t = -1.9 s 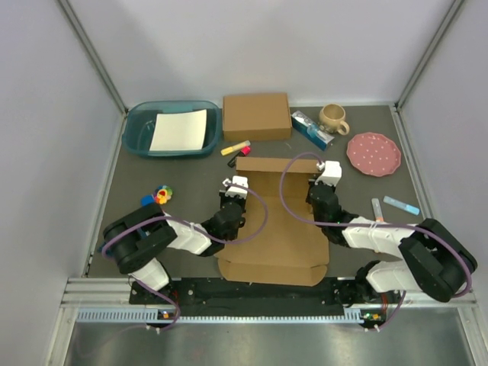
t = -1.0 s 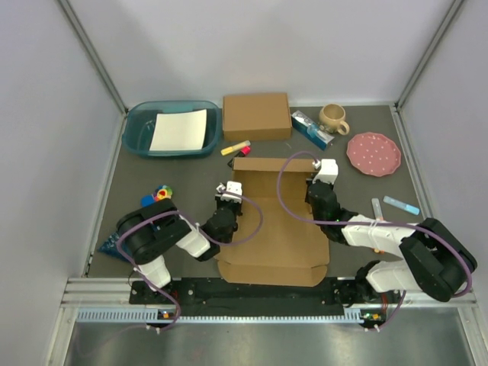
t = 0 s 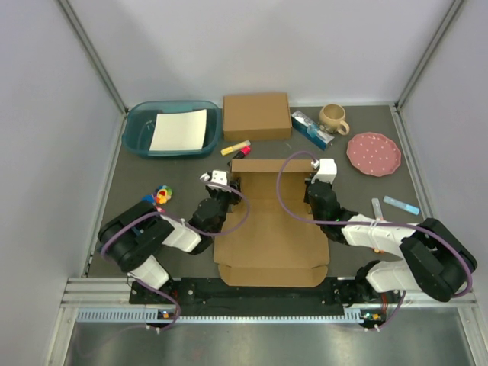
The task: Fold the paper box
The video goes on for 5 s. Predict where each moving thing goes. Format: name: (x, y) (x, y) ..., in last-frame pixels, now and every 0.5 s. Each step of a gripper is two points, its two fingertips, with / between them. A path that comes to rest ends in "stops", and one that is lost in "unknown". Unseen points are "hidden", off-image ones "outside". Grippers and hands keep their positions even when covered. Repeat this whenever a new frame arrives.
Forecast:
robot's left gripper: (228, 175)/(239, 177) (234, 177)/(234, 177) (233, 177)/(233, 177) (231, 178)/(231, 178) (231, 180)/(231, 180) (231, 180)/(231, 180) (225, 192)/(232, 194) (226, 186)/(236, 189) (222, 181)/(235, 184) (234, 164)/(244, 165) (234, 173)/(244, 174)
robot's right gripper: (311, 182)/(311, 182) (310, 182)/(310, 182) (298, 188)/(317, 187) (308, 190)/(332, 188) (312, 168)/(332, 173) (301, 170)/(317, 173) (303, 173)/(314, 175) (306, 174)/(317, 176) (306, 174)/(317, 175) (308, 176)/(319, 177) (308, 177)/(320, 178)

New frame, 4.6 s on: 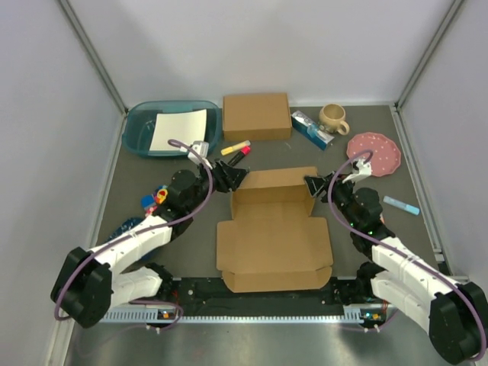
robot's left gripper: (238, 169)/(248, 169) (228, 173)/(239, 174) (232, 183)/(242, 182) (236, 183)/(243, 183) (236, 185)/(242, 185) (236, 187)/(242, 187) (237, 185)/(243, 184) (241, 184)/(247, 183) stops
robot's right gripper: (308, 176)/(319, 177) (308, 177)/(320, 178) (309, 177)/(320, 178) (311, 179)/(321, 180) (315, 180)/(321, 184) (316, 183)/(321, 191) (313, 187)/(323, 200) (314, 187)/(338, 194) (317, 186)/(330, 190) (320, 184)/(330, 187) (322, 183)/(329, 186)

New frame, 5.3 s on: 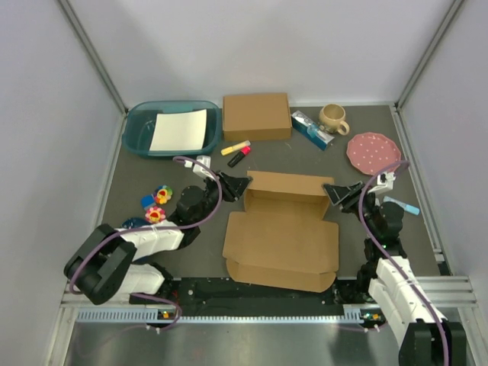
brown cardboard box with flaps: (284, 232) (284, 233) (283, 232) (282, 231) (282, 231) (282, 231) (282, 231) (282, 231) (282, 230) (277, 225) (277, 200)
robot's left gripper: (246, 180)/(251, 180) (246, 181)/(251, 181) (245, 181)/(251, 181) (234, 180)/(246, 179) (225, 169)/(239, 168) (190, 192)/(203, 190) (188, 203)/(201, 201) (187, 203)/(200, 201) (185, 203)/(198, 200) (174, 194)/(187, 190) (167, 170)/(181, 166)
robot's right gripper: (325, 185)/(331, 188) (325, 186)/(332, 189) (326, 185)/(334, 190) (327, 181)/(343, 191) (327, 173)/(344, 180) (273, 180)/(296, 163) (285, 195)/(297, 176) (285, 194)/(292, 178) (288, 181)/(289, 178) (293, 174)/(293, 173) (336, 150)/(336, 150)

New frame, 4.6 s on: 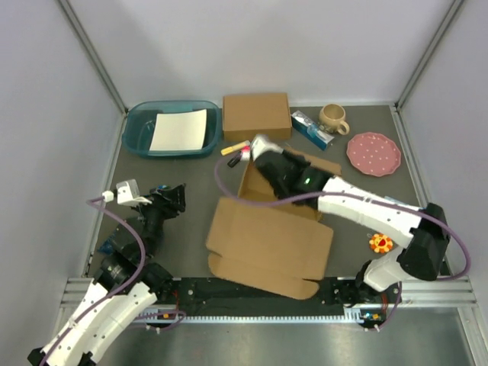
brown cardboard box with flaps: (275, 223) (278, 191) (281, 159) (286, 160) (269, 162) stops
robot's left gripper: (169, 187)/(183, 183) (168, 169)/(182, 165) (180, 167)/(190, 167) (199, 180)/(207, 181) (197, 183)/(205, 183) (197, 182)/(206, 182) (176, 183)/(191, 179) (166, 181)/(179, 173) (164, 193)/(178, 182) (161, 195)/(173, 182) (161, 199)/(171, 188)
robot's right gripper: (301, 157)/(302, 156) (340, 163)/(340, 163) (325, 209)/(325, 209) (314, 221)/(314, 221) (288, 211)/(292, 221) (288, 205)/(301, 225) (298, 209)/(321, 217) (285, 202)/(307, 198) (282, 201)/(303, 193) stops

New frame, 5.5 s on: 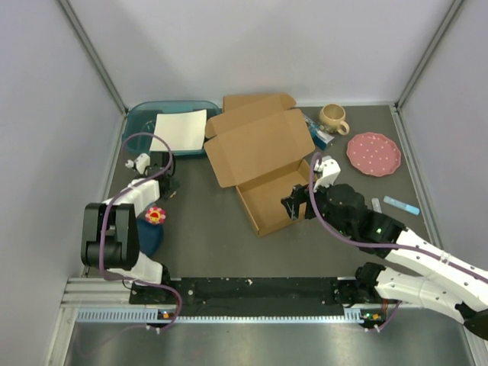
rainbow flower plush toy: (166, 191) hidden (265, 164) (273, 173) hidden (278, 204) (278, 204) (278, 204) (275, 206) (268, 210) (267, 210)
robot's left gripper: (169, 192)/(172, 189) (171, 181)/(171, 181) (247, 168)/(247, 168) (282, 182)/(282, 182) (271, 176)/(278, 184) (262, 169)/(274, 178) (218, 200)/(229, 198) (201, 197)/(211, 193) (198, 197)/(207, 193) (191, 194)/(201, 190) (179, 174)/(197, 166)
robot's right gripper: (282, 199)/(304, 190) (282, 198)/(304, 190) (301, 180)/(326, 171) (318, 181)/(345, 174) (321, 183)/(348, 176) (335, 180)/(365, 177) (313, 174)/(337, 175) (306, 172)/(326, 172) (308, 192)/(324, 193) (298, 213)/(314, 215) (300, 202)/(324, 205)

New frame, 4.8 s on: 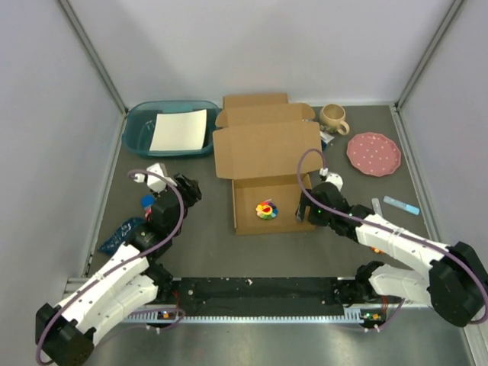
brown cardboard box with flaps: (269, 169) (269, 169) (269, 169) (269, 169) (269, 169) (268, 171) (271, 177) (269, 181) stops
rainbow flower plush toy: (267, 210) (267, 210) (267, 210) (267, 210) (267, 210) (262, 212) (259, 218) stops
robot's left gripper: (182, 186)/(195, 180) (190, 144)/(204, 137) (206, 132)/(218, 130) (207, 134)/(218, 133) (214, 142)/(220, 141) (221, 140)/(221, 140) (227, 139)/(227, 139) (226, 146)/(226, 146) stops
robot's right gripper: (297, 213)/(318, 216) (309, 170)/(335, 173) (308, 174)/(332, 174) (305, 176)/(329, 175) (305, 176)/(329, 175) (306, 175)/(330, 175) (333, 153)/(356, 161) (326, 149)/(346, 153) (318, 153)/(335, 157) (312, 146)/(324, 149) (317, 143)/(320, 144)

